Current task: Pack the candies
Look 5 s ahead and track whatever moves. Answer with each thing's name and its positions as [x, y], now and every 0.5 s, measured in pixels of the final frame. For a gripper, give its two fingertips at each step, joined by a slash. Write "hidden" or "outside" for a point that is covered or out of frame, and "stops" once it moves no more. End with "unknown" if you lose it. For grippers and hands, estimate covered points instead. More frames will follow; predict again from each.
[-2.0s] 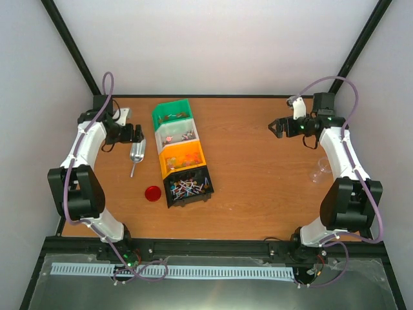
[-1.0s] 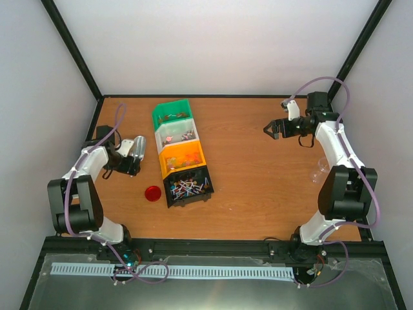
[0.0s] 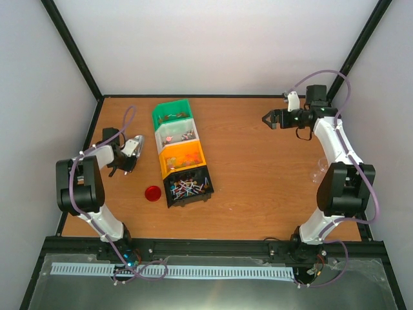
metal scoop: [136, 150] [145, 143] [191, 159] [200, 166] [202, 166] [207, 149] [209, 146] [208, 148] [207, 149] [204, 148] [181, 145]
robot's left gripper: [130, 165]/[132, 165] [137, 158]/[139, 159] [176, 167]/[177, 169] [188, 171]/[188, 172] [188, 171]/[188, 173] [176, 147]/[183, 166] [174, 134]/[185, 160] [186, 143]/[188, 161] [190, 149]/[191, 153] [186, 149]/[187, 151] [166, 151]/[167, 153]
robot's right gripper: [263, 120]/[281, 118] [248, 119]/[262, 116] [219, 136]/[224, 128] [206, 156]/[207, 148] [208, 157]/[208, 156] [213, 146]/[214, 146] [219, 136]/[219, 136] [216, 139]/[216, 138] [215, 139]/[215, 139] [217, 144]/[219, 130] [204, 147]/[214, 137]

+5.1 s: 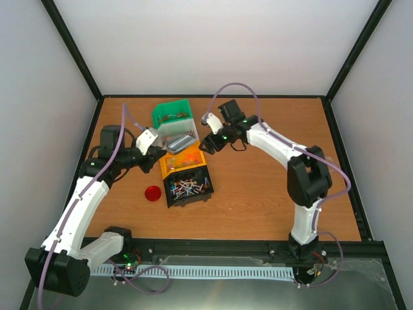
metal scoop: [177, 145] [170, 143] [172, 145] [178, 150] [183, 155] [184, 154] [184, 154] [185, 156] [187, 165] stops
row of four coloured candy bins: [181, 153] [182, 153] [197, 147] stops
clear plastic jar: [323, 169] [323, 169] [323, 169] [323, 169] [323, 169] [323, 169] [321, 169] [305, 165] [272, 148] [257, 138] [257, 138]
robot's left gripper: [164, 150]/[165, 152] [158, 149]/[159, 150] [161, 150]/[162, 151] [166, 156]/[167, 158] [171, 159]/[172, 160] [171, 157]/[172, 158] [171, 156]/[172, 158] [171, 157]/[172, 159] [175, 167]/[176, 168] stops
robot's right gripper: [200, 148]/[210, 138] [197, 146]/[206, 139] [211, 136]/[221, 130] [238, 109]/[254, 98] [320, 137]/[344, 134] [319, 161]/[343, 160] [311, 167]/[331, 165] [302, 164]/[316, 161] [261, 145]/[271, 139] [247, 136]/[261, 126] [247, 126]/[261, 114]

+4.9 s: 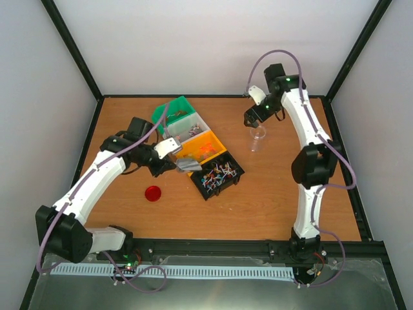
metal scoop: [185, 165] [190, 169] [194, 171] [195, 171] [194, 173] [198, 178] [200, 177] [199, 178] [201, 178] [206, 177] [208, 177]
robot's left gripper: [174, 165]/[175, 167] [183, 171]/[184, 173] [190, 164]/[190, 166] [193, 166]/[194, 168] [193, 170]/[193, 171] [189, 178]/[190, 180] [195, 177]/[196, 179] [192, 177]/[192, 178] [194, 177]/[195, 179] [197, 180]/[198, 182] [201, 184]/[202, 185]
robot's right gripper: [246, 125]/[261, 113] [245, 153]/[254, 148] [238, 163]/[245, 159] [236, 169]/[241, 166] [235, 177]/[238, 175] [235, 177]/[237, 176] [237, 175]/[239, 174] [237, 176]/[238, 175] [235, 176]/[236, 175] [233, 175]/[234, 174] [233, 173]/[234, 173]

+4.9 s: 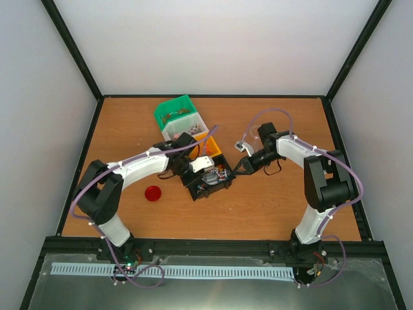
metal scoop: [208, 177] [209, 179] [210, 175] [210, 170] [211, 161] [218, 144] [229, 128] [238, 128] [242, 131] stops
robot's left gripper: [201, 182]/[202, 184] [201, 183]/[202, 185] [198, 178]/[199, 179] [197, 174]/[198, 175] [193, 172]/[194, 174] [203, 148]/[204, 150] [216, 132]/[217, 133] [225, 131]/[225, 133] [229, 134]/[230, 135] stops
robot's right gripper: [233, 174]/[233, 173] [234, 173]/[235, 173] [236, 174]/[237, 174] [236, 171]/[237, 170] [235, 168]/[237, 166] [255, 141]/[258, 139] [271, 125]/[276, 125] [272, 121]/[277, 122] stops

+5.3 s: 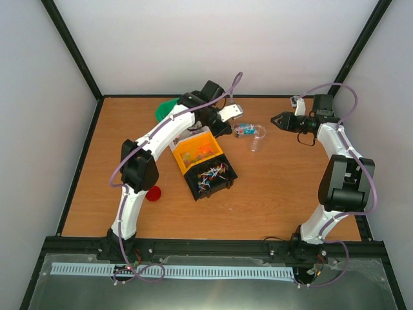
metal scoop: [243, 130] [243, 130] [243, 130] [243, 129] [243, 129] [243, 129] [243, 129] [231, 137] [197, 157] [187, 171] [190, 173]
robot's left gripper: [230, 132]/[231, 133] [230, 131]/[231, 132] [230, 130]/[231, 132] [230, 131]/[231, 132] [232, 131]/[233, 133] [231, 129]/[232, 131] [232, 130]/[232, 131] [218, 130]/[219, 131] [182, 159]/[183, 161] [178, 172]/[179, 174] [183, 171]/[184, 172]
robot's right gripper: [272, 120]/[278, 122] [272, 120]/[278, 122] [272, 119]/[278, 121] [271, 120]/[277, 122] [271, 120]/[277, 122] [270, 121]/[277, 123] [270, 122]/[276, 123] [267, 121]/[274, 122] [242, 145]/[249, 143] [233, 160]/[240, 158] [228, 166]/[234, 164]

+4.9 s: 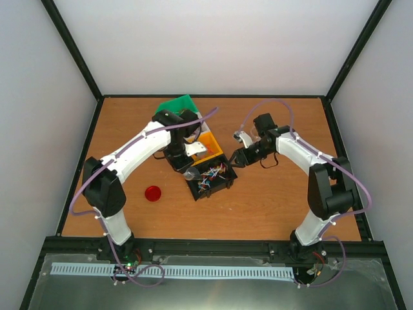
metal scoop: [190, 172] [190, 175] [199, 172] [207, 171] [207, 172] [206, 169] [202, 173] [200, 171] [204, 161] [214, 137] [222, 125]
robot's left gripper: [182, 171]/[183, 172] [184, 173]/[185, 174] [188, 173]/[189, 174] [198, 175]/[199, 176] [199, 177]/[200, 178] [195, 172]/[196, 173] [189, 176]/[189, 178] [186, 175]/[187, 177] [188, 168]/[189, 170] [199, 144]/[200, 146] [210, 131]/[211, 132]
robot's right gripper: [228, 165]/[235, 162] [226, 169]/[231, 166] [226, 170]/[229, 168] [225, 171]/[228, 170] [226, 171]/[229, 170] [227, 172]/[230, 171] [228, 173]/[230, 172] [228, 173]/[231, 171] [229, 166]/[232, 163] [241, 150]/[244, 148] [264, 126]/[268, 126]

